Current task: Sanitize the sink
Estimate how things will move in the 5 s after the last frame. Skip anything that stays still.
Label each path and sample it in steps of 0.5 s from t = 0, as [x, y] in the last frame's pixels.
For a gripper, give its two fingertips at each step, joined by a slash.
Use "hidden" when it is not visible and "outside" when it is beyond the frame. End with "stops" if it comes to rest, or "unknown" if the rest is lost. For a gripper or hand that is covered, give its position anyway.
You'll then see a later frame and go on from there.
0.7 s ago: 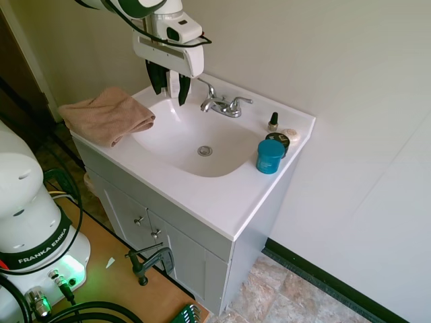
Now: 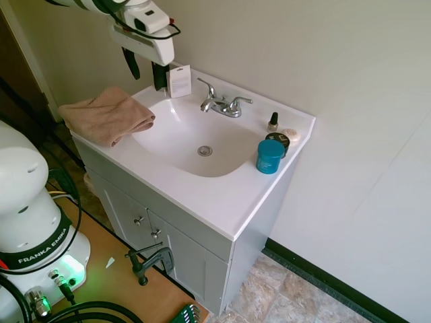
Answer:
pinkish-brown towel: [108, 116] [108, 117] [108, 118] [110, 119] [122, 120] [134, 121] [160, 139] [177, 151] [195, 158] [206, 159] [205, 156]
gripper: [157, 85]/[138, 75] [119, 106]/[103, 96] [115, 121]/[100, 111] [114, 120]/[100, 111] [120, 120]/[113, 114] [135, 121]/[133, 118] [156, 145]/[155, 142] [177, 157]/[175, 155] [199, 165]/[197, 164] [211, 164]/[208, 164] [210, 162]/[208, 162]

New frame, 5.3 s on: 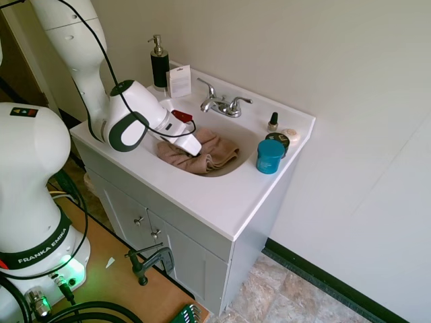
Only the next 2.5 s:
pinkish-brown towel: [198, 151] [185, 144] [172, 137] [155, 130] [129, 123] [108, 118]
gripper: [201, 158]/[198, 157] [182, 146]/[181, 144] [173, 140]/[172, 138] [158, 130]/[157, 128] [131, 107]/[128, 105] [115, 107]/[110, 102]

